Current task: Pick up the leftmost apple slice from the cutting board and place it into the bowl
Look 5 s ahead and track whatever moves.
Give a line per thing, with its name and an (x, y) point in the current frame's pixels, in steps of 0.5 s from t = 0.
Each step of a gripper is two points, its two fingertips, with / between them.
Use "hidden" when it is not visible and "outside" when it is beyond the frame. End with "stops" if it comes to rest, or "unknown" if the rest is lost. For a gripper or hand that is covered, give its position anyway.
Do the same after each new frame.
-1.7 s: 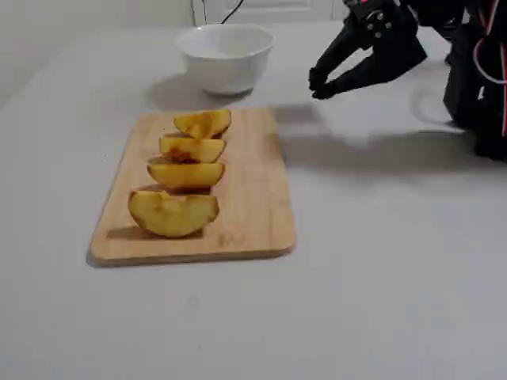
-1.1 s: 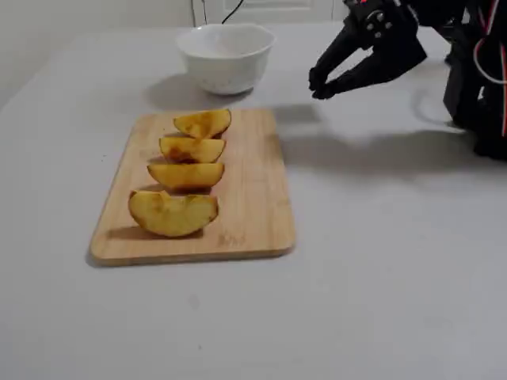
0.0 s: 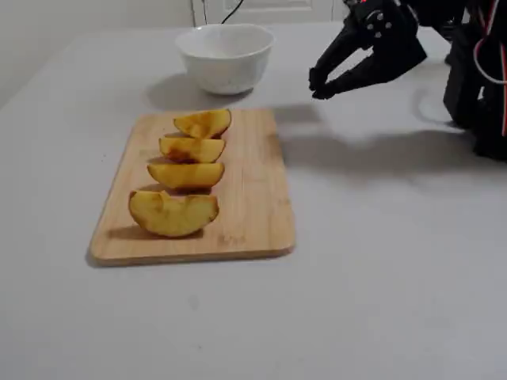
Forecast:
yellow apple slice: (173, 213) (173, 213) (173, 213) (173, 213) (172, 213) (163, 201) (120, 148) (174, 51) (215, 5) hidden hidden
black robot gripper: (313, 88)/(315, 96) (299, 89)/(297, 92) (285, 90)/(280, 87) (256, 114)/(254, 104) (182, 212)/(207, 191) (160, 224)/(183, 203) (110, 167)/(143, 155) (166, 60)/(186, 64) (215, 12)/(225, 20) (215, 13)/(227, 22) outside

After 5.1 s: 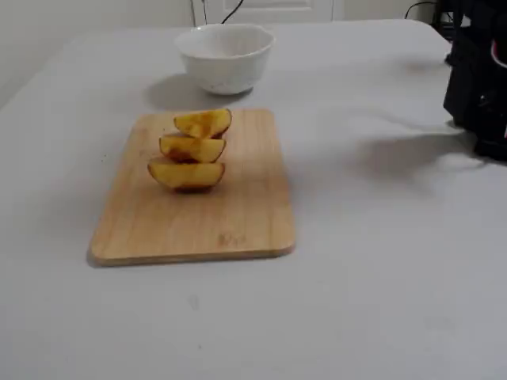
black robot gripper: outside outside outside (318, 57)/(321, 65) (329, 99)/(333, 107) stops

